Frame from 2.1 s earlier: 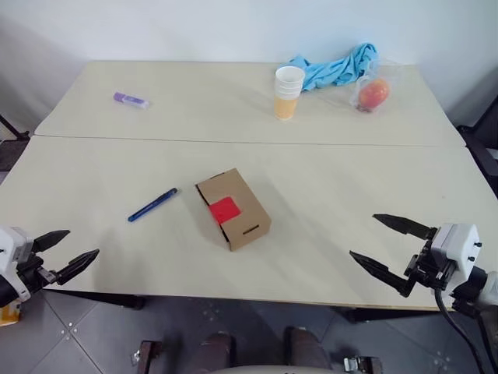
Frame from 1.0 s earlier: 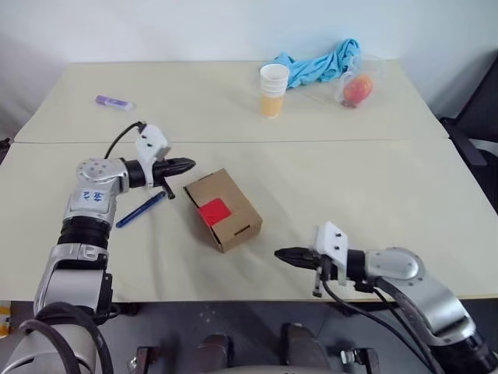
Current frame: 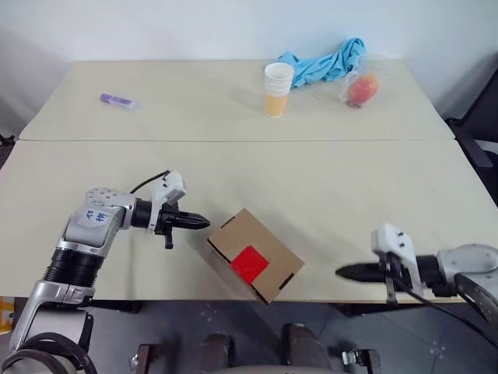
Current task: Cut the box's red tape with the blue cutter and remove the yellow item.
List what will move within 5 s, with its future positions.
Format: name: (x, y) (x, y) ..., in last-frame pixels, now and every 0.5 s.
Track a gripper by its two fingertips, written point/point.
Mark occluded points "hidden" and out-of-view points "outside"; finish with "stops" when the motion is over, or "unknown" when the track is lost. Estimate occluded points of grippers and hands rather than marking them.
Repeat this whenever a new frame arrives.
cardboard box with red tape: (254, 256) (260, 248) (275, 223) (282, 220) (288, 214) (287, 211) (286, 213) (292, 213) (288, 213) (293, 214) (295, 214)
blue cutter: hidden hidden (149, 204) (147, 205) (146, 205) (141, 208) (140, 208) (146, 206) (144, 209) (154, 209) (194, 231)
left gripper: (209, 222)/(210, 224) (219, 231)/(220, 233) (247, 252)/(247, 254) (252, 241)/(252, 243) (266, 230)/(267, 233) (208, 222)/(213, 228) (83, 223)/(100, 237) (67, 224)/(90, 241) (121, 210)/(135, 226) (139, 215)/(145, 223) (181, 230)/(182, 238)
right gripper: (335, 271)/(335, 273) (295, 263)/(295, 265) (305, 198)/(305, 200) (321, 195)/(321, 197) (314, 197)/(314, 199) (320, 199)/(317, 213) (321, 201)/(311, 240) (319, 212)/(309, 262) (344, 217)/(331, 268) (352, 209)/(336, 258) (323, 230)/(314, 276)

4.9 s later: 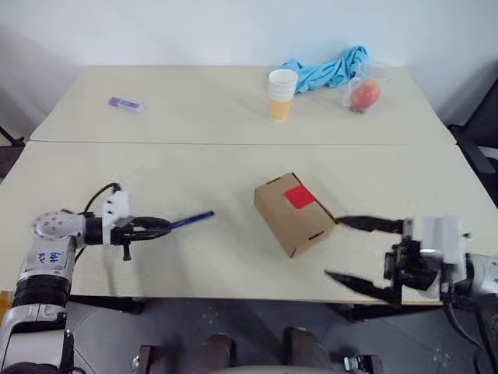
blue cutter: (183, 222) (235, 262) (265, 279) (266, 278) (256, 268) (257, 266) (273, 262) (284, 258) (284, 260) (291, 260) (322, 253)
left gripper: (170, 223)/(172, 230) (220, 257)/(219, 265) (243, 274)/(243, 282) (243, 272)/(243, 281) (237, 264)/(237, 272) (238, 261)/(238, 270) (252, 256)/(251, 266) (259, 253)/(258, 263) (259, 253)/(259, 264) (254, 249)/(254, 259) (227, 222)/(229, 236)
right gripper: (334, 220)/(324, 271) (288, 262)/(284, 288) (275, 274)/(274, 278) (262, 276)/(262, 280) (273, 267)/(269, 279) (285, 258)/(280, 274) (277, 259)/(276, 266) (273, 259)/(272, 263) (274, 258)/(274, 262) (281, 260)/(279, 264) (320, 256)/(318, 260)

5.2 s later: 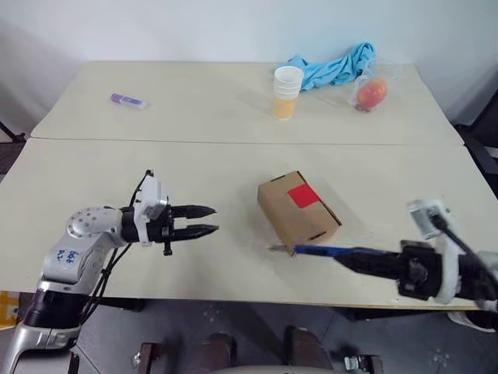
blue cutter: (335, 251) (370, 171) (358, 159) (353, 162) (348, 161) (339, 159) (329, 161) (327, 163) (332, 169) (333, 175) (330, 178)
left gripper: (216, 211)/(219, 227) (285, 196)/(286, 199) (297, 197)/(297, 199) stops
right gripper: (335, 254)/(333, 258) (369, 175)/(367, 178) (354, 163)/(353, 166) (348, 165)/(348, 168) (343, 165)/(342, 168) (333, 164)/(333, 167) (324, 167)/(324, 170) (323, 169)/(323, 172) (330, 176)/(330, 179) (332, 184)/(332, 187) (327, 187)/(327, 190)

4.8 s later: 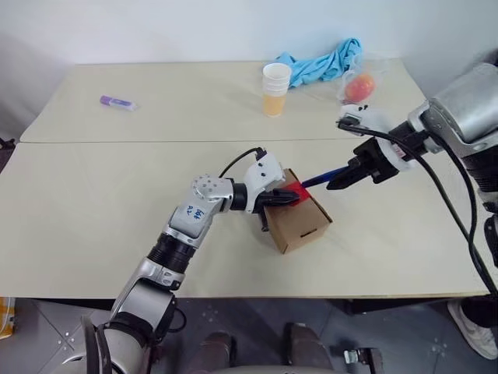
cardboard box with red tape: (292, 211) (292, 212) (293, 213) (291, 214) (289, 215) (291, 215) (294, 215) (289, 213) (289, 213) (282, 217) (270, 222)
blue cutter: (329, 177) (331, 179) (336, 182) (335, 188) (333, 194) (356, 185) (410, 171) (400, 205) (391, 221) stops
left gripper: (300, 196)/(300, 198) (300, 197)/(300, 199) (302, 199)/(302, 201) (300, 200)/(300, 203) (297, 202)/(297, 204) (292, 203)/(292, 205) (254, 202)/(254, 204) (237, 218)/(237, 221) (243, 221)/(243, 223) (246, 223)/(246, 225) (244, 226)/(244, 228)
right gripper: (327, 185)/(327, 189) (328, 189)/(328, 192) (335, 193)/(335, 196) (335, 200)/(335, 203) (335, 207)/(335, 210) (359, 198)/(359, 201) (412, 184)/(411, 187) (410, 212)/(408, 215) (368, 198)/(367, 200) (322, 210)/(322, 212) (291, 227)/(291, 229)

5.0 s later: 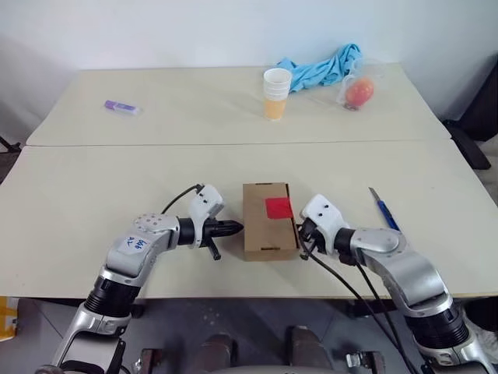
cardboard box with red tape: (270, 222) (270, 223) (268, 224) (268, 224) (269, 224) (277, 225) (280, 225) (278, 224) (278, 224) (278, 224) (293, 222)
left gripper: (244, 226)/(244, 228) (222, 221)/(222, 223) (265, 214)/(265, 217) (265, 214)/(265, 217) (265, 214)/(265, 217) (267, 215)/(267, 217) (266, 215)/(266, 217) (264, 215)/(264, 218) (264, 216)/(264, 218) (262, 216)/(262, 219) (271, 217)/(271, 220)
right gripper: (291, 227)/(291, 229) (328, 218)/(321, 226) (310, 207)/(289, 219) (307, 203)/(287, 217) (308, 204)/(288, 218) (304, 199)/(294, 218) (317, 209)/(312, 220) (321, 225)/(320, 227) (296, 225)/(295, 228) (291, 227)/(291, 229) (305, 226)/(305, 229)

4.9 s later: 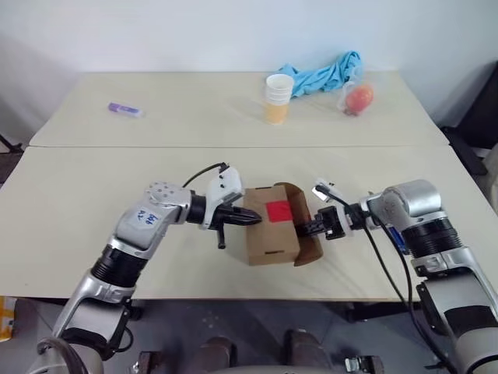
cardboard box with red tape: (282, 224) (335, 217) (340, 202) (335, 199) (336, 188) (333, 187) (325, 188) (316, 189) (322, 190) (334, 192) (321, 195)
blue cutter: (391, 224) (403, 232) (406, 232) (409, 233) (405, 230) (400, 228) stops
left gripper: (261, 218)/(261, 221) (311, 214)/(311, 217) (307, 213)/(307, 215) (293, 222)/(293, 224) (299, 224)/(299, 226) (305, 203)/(305, 206) (295, 206)/(295, 209) (285, 209)/(285, 211) (293, 198)/(293, 200) (306, 193)/(306, 196) (272, 201)/(272, 203)
right gripper: (295, 229)/(295, 231) (343, 216)/(343, 219) (349, 198)/(349, 201) (342, 192)/(343, 196) (345, 178)/(346, 182) (342, 177)/(343, 180) (330, 178)/(331, 181) (318, 178)/(318, 181) (328, 179)/(329, 182) (349, 180)/(350, 184) (347, 189)/(348, 192)

